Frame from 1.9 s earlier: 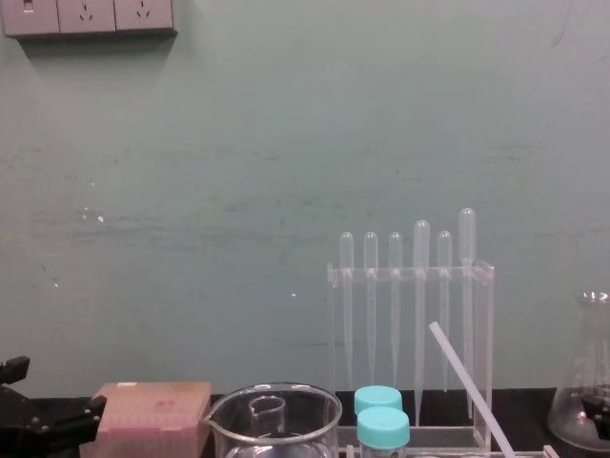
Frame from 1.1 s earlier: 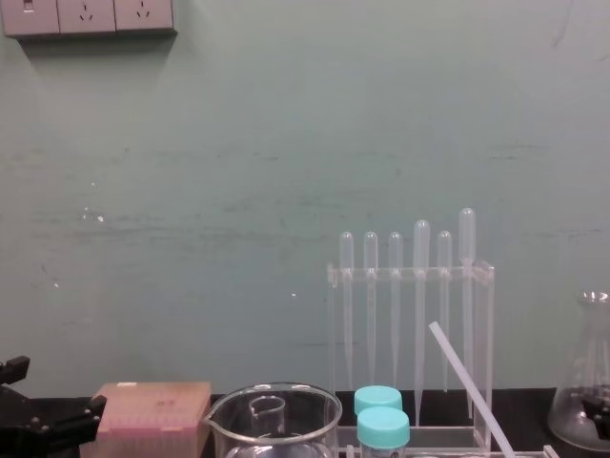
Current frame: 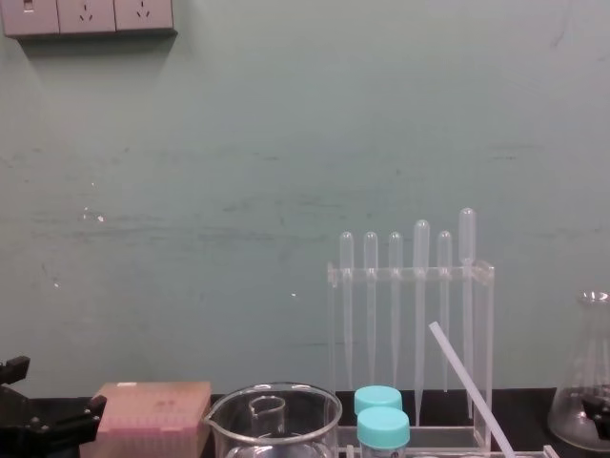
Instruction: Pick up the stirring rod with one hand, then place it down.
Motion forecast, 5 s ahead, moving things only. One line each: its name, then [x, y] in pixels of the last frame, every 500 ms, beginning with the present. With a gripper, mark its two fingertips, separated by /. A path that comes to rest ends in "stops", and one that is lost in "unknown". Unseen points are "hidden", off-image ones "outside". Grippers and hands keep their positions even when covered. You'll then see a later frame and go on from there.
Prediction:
white plastic stirring rod: [498, 436] [498, 436] [498, 436] [498, 436] [498, 436] [498, 436] [498, 436] [503, 433] [505, 407] [499, 285] [519, 252]
right black gripper: [585, 403]/[608, 361] [579, 347]/[608, 303] [504, 328]/[556, 276] [451, 362]/[498, 327] [431, 382]/[473, 362] [430, 383]/[472, 364] [435, 380]/[463, 366] [445, 374]/[463, 366] [454, 341]/[465, 338] [461, 204]/[472, 202] [484, 179]/[498, 171]

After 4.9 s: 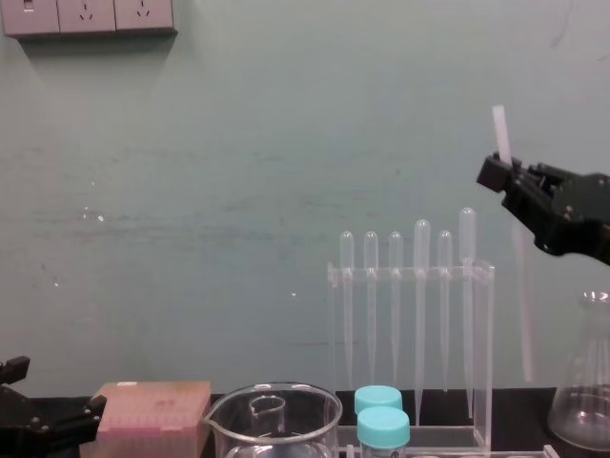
white plastic stirring rod: [518, 244] [525, 282] [525, 280] [525, 279] [525, 279] [525, 279] [525, 279] [525, 279] [525, 278] [526, 276] [534, 292]
right black gripper: [483, 171]/[498, 163] [489, 210]/[501, 203] [488, 208]/[501, 201] [488, 207]/[501, 199] [488, 207]/[501, 199] [488, 207]/[501, 199] [488, 207]/[501, 199] [488, 207]/[501, 199] [488, 207]/[501, 199] [489, 205]/[502, 197] [494, 216]/[507, 208]

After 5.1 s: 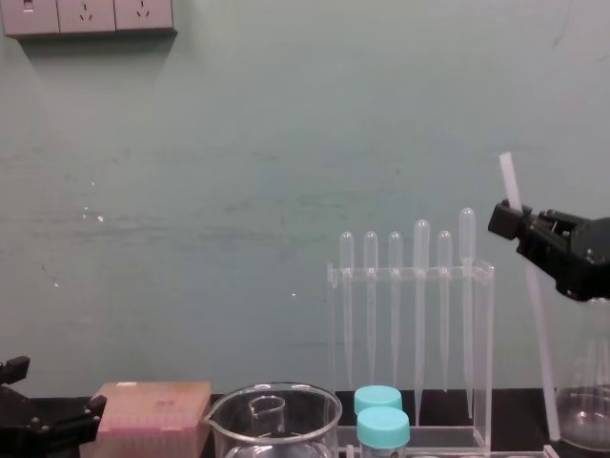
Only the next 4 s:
white plastic stirring rod: [536, 296] [524, 324] [509, 357] [502, 385] [496, 414] [497, 429] [498, 435] stops
right black gripper: [495, 219]/[508, 211] [480, 248]/[494, 240] [463, 283]/[477, 276] [455, 318]/[468, 310] [447, 353]/[459, 344] [441, 361]/[455, 347] [432, 366]/[454, 342] [424, 339]/[457, 302] [481, 285]/[529, 253]

